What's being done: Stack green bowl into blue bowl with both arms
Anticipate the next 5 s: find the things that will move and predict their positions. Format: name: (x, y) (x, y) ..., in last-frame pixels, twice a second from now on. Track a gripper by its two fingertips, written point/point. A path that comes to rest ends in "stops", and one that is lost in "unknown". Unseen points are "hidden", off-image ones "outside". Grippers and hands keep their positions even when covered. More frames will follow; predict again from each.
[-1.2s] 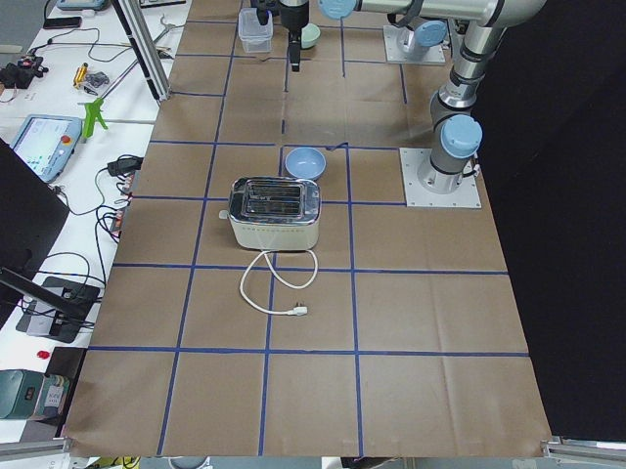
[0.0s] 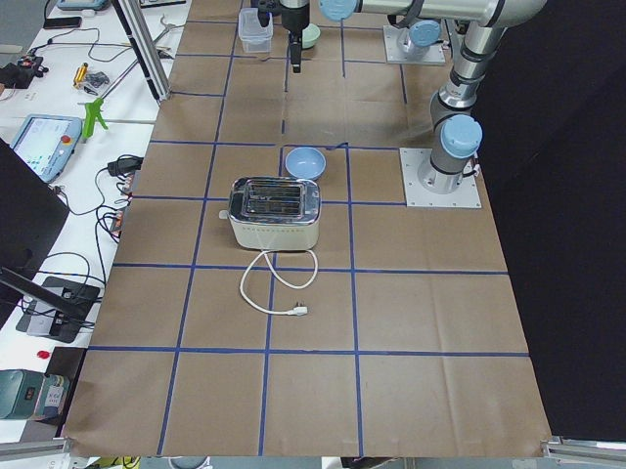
blue bowl: (305, 163) (305, 163) (305, 163) (305, 163) (306, 164) (306, 161) (298, 135) (289, 109) (284, 91) stops
right gripper: (296, 73)/(296, 69) (300, 83)/(300, 78) (304, 121)/(304, 116) (306, 153)/(306, 148) (308, 153)/(308, 149) (308, 151)/(308, 148) (299, 125)/(299, 122) (291, 99)/(291, 96) (285, 81)/(285, 78) (288, 82)/(288, 78) (289, 76)/(289, 72)

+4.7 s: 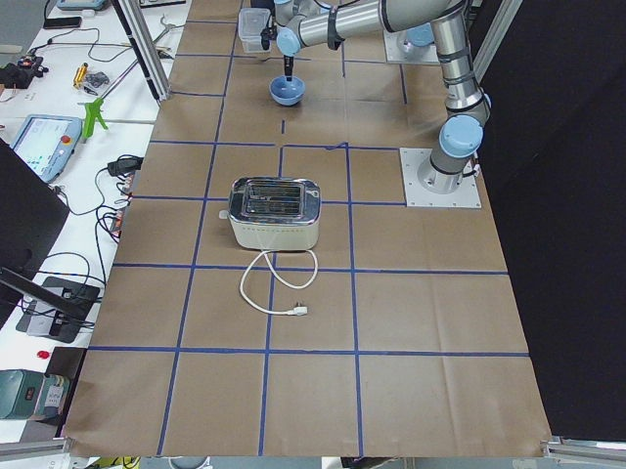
green bowl: hidden hidden hidden hidden (278, 47) (280, 60) (282, 74) (283, 78) (285, 81) stops
right gripper: (289, 82)/(289, 78) (290, 71)/(290, 67) (292, 60)/(292, 56) (294, 60)/(294, 56) (298, 70)/(298, 66) stops
left gripper: outside outside outside outside (285, 36)/(286, 33) (286, 48)/(287, 45) (287, 62)/(288, 59) (289, 55)/(289, 52) (290, 48)/(291, 45) (292, 42)/(292, 38) outside

